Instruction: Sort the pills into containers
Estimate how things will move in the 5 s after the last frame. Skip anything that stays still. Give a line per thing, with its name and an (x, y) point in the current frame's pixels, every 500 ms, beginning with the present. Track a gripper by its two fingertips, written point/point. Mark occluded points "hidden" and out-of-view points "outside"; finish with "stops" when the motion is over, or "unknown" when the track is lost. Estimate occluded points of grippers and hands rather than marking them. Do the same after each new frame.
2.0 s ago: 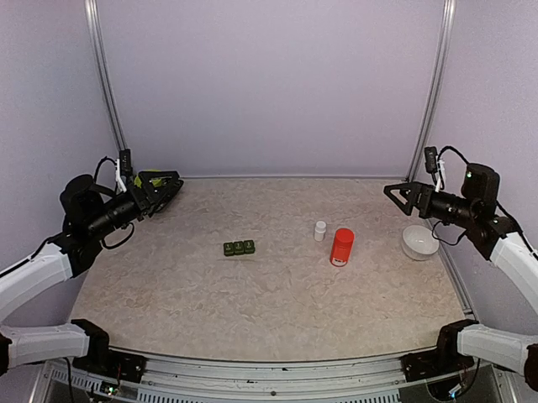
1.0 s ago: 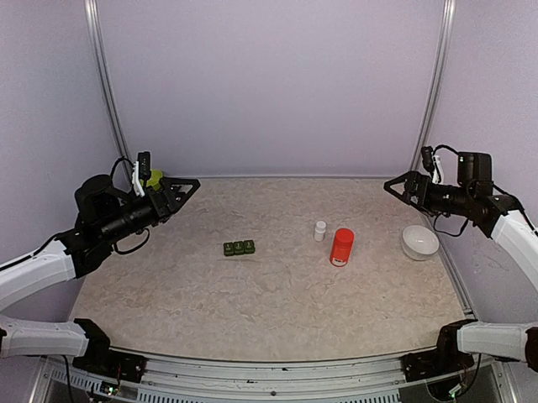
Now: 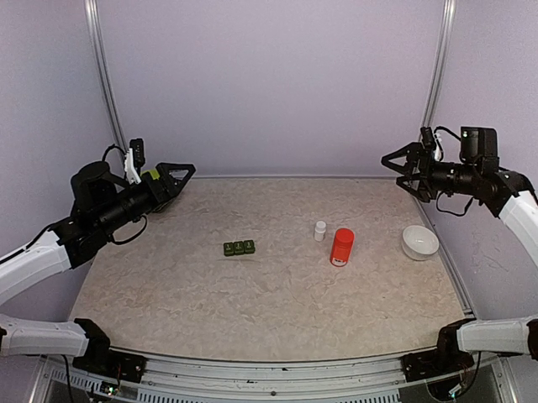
green pill organizer: (239, 248) (239, 248) (239, 248) (239, 248) (239, 248) (239, 248) (239, 248) (239, 248) (240, 247) (258, 260) hidden
robot's left gripper: (177, 181)/(193, 168) (203, 186)/(227, 177) (232, 214)/(260, 213) (243, 217)/(272, 217) (215, 217)/(247, 218) (219, 234)/(242, 248) (226, 235)/(241, 251) (228, 242)/(241, 257) (233, 250)/(239, 257) (248, 263)/(252, 270) (276, 260)/(281, 269)
robot's right gripper: (382, 161)/(397, 181) (371, 204)/(390, 211) (350, 246)/(371, 240) (342, 258)/(365, 250) (342, 259)/(365, 249) (348, 254)/(372, 244) (352, 248)/(374, 237) (351, 250)/(372, 239) (352, 249)/(372, 238) (350, 241)/(367, 232) (338, 258)/(349, 253)

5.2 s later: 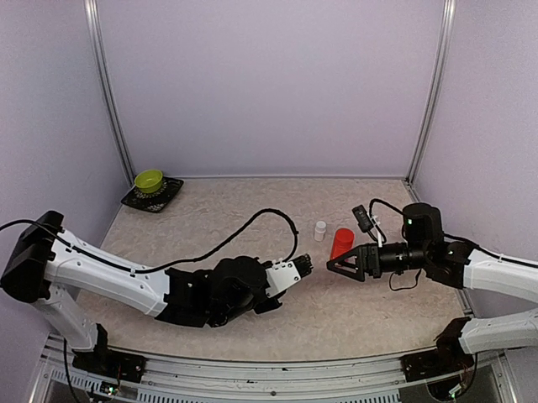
robot's left gripper: (281, 265)/(287, 275) (288, 272)/(293, 282) (289, 275)/(294, 285) (290, 273)/(295, 283) (291, 274)/(296, 284) (291, 274)/(296, 284) (291, 274)/(296, 284) (289, 274)/(294, 284) (288, 273)/(293, 283) (289, 273)/(294, 283) (284, 275)/(289, 285)
robot's right gripper: (328, 266)/(338, 261) (318, 261)/(326, 258) (312, 264)/(320, 262) (309, 270)/(316, 267) (309, 271)/(315, 269) (310, 271)/(315, 269) (312, 273)/(316, 270) (311, 272)/(313, 271) (307, 274)/(315, 271) (306, 273)/(313, 271) (305, 270)/(313, 272)

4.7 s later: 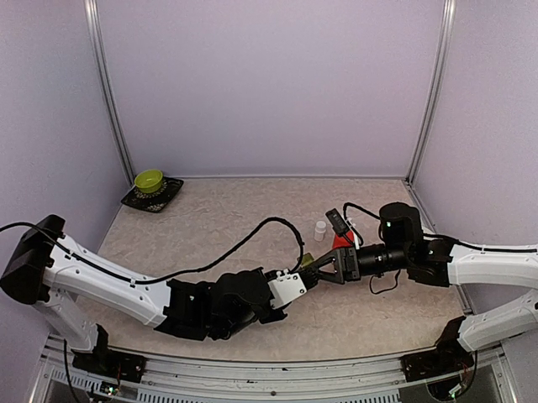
green pill organizer: (294, 272) (288, 275) (285, 277) (283, 280) (287, 280) (287, 283) (285, 282) (285, 281) (284, 284) (284, 287) (286, 288)
robot's left gripper: (288, 273)/(293, 283) (281, 274)/(286, 283) (280, 271)/(284, 279) (277, 275)/(280, 283) (277, 278)/(281, 285) (276, 277)/(280, 284) (274, 278)/(279, 285) (274, 278)/(278, 285) (275, 278)/(278, 285) (276, 281)/(279, 288) (279, 284)/(280, 290)
robot's right gripper: (305, 272)/(312, 271) (306, 269)/(314, 272) (306, 270)/(312, 274) (301, 268)/(307, 274) (295, 252)/(304, 258) (294, 262)/(306, 267) (303, 239)/(315, 246) (303, 263)/(312, 270) (292, 272)/(300, 280) (285, 277)/(291, 284) (285, 283)/(290, 290)

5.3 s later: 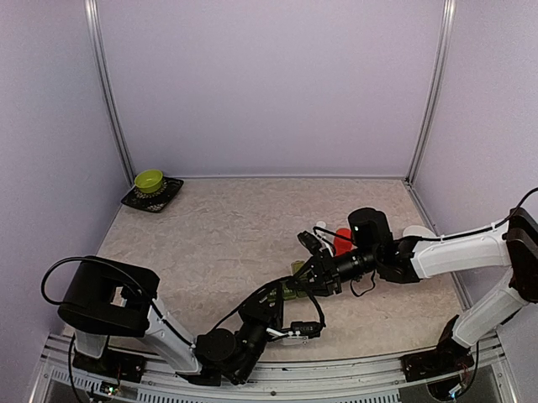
green pill organizer: (287, 289) (284, 281) (272, 256) (257, 251) (262, 259) (265, 264) (267, 265) stops
robot's left gripper: (279, 284)/(280, 290) (271, 270)/(280, 295) (224, 228)/(264, 258) (212, 233)/(252, 256) (210, 235)/(249, 253) (211, 238)/(250, 255) (211, 238)/(250, 255) (216, 236)/(255, 253) (246, 206)/(287, 224) (307, 198)/(340, 220) (332, 221)/(359, 242)
robot's right gripper: (287, 286)/(290, 291) (286, 283)/(287, 287) (271, 253)/(274, 256) (256, 248)/(260, 251) (264, 259)/(269, 262) (260, 259)/(271, 267) (263, 259)/(281, 267) (266, 255)/(291, 259) (289, 216)/(313, 209) (352, 218)/(381, 217) (372, 231)/(401, 237)

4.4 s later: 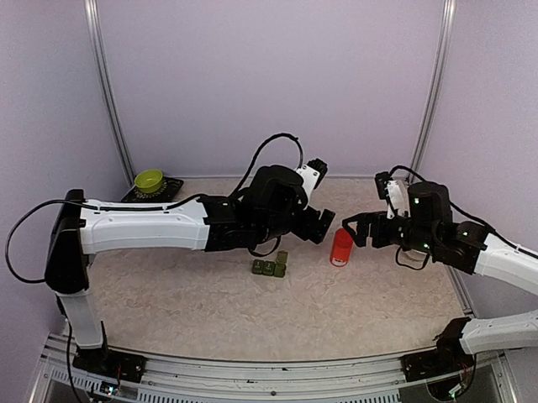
red pill bottle: (341, 247) (341, 247) (341, 247) (341, 247) (341, 246) (338, 247) (336, 243) (341, 226) (341, 230) stops
robot's left gripper: (298, 195)/(333, 216) (332, 220)/(359, 242) (329, 224)/(354, 243) (331, 228)/(352, 245) (335, 230)/(350, 242) (335, 233)/(347, 243) (326, 230)/(339, 240) (329, 199)/(344, 209) (331, 209)/(345, 220) (332, 204)/(346, 215) (330, 212)/(343, 224)
robot's right gripper: (344, 222)/(372, 218) (370, 230)/(399, 236) (378, 230)/(406, 238) (377, 231)/(405, 238) (377, 231)/(404, 239) (372, 234)/(398, 239) (364, 238)/(387, 235) (363, 247)/(372, 227) (356, 251)/(358, 222) (348, 255)/(340, 223) (341, 251)/(329, 222)

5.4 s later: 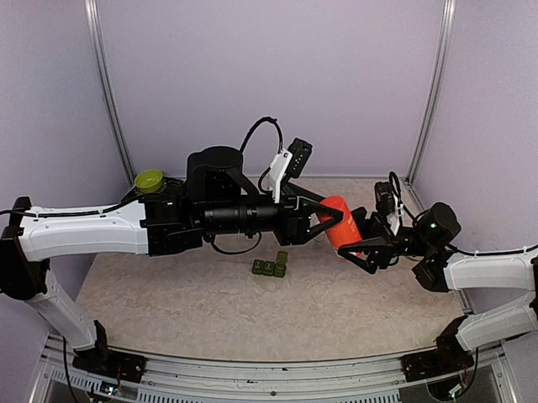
red pill bottle: (340, 228) (338, 229) (335, 232) (335, 244) (336, 246) (335, 235) (335, 223) (328, 226) (324, 229) (326, 225) (333, 218)
robot's left gripper: (328, 204)/(340, 215) (326, 204)/(339, 215) (316, 204)/(336, 228) (324, 207)/(327, 241) (326, 220)/(325, 240) (319, 204)/(327, 213) (314, 202)/(336, 214) (320, 198)/(337, 216) (324, 200)/(340, 219) (321, 198)/(337, 219) (313, 201)/(328, 222)
robot's right gripper: (339, 250)/(328, 225) (334, 250)/(326, 234) (333, 255)/(325, 241) (339, 267)/(324, 256) (340, 271)/(324, 260) (328, 248)/(326, 233) (329, 241)/(332, 227) (321, 249)/(320, 234) (314, 254)/(313, 240) (320, 244)/(322, 229) (329, 234)/(332, 220)

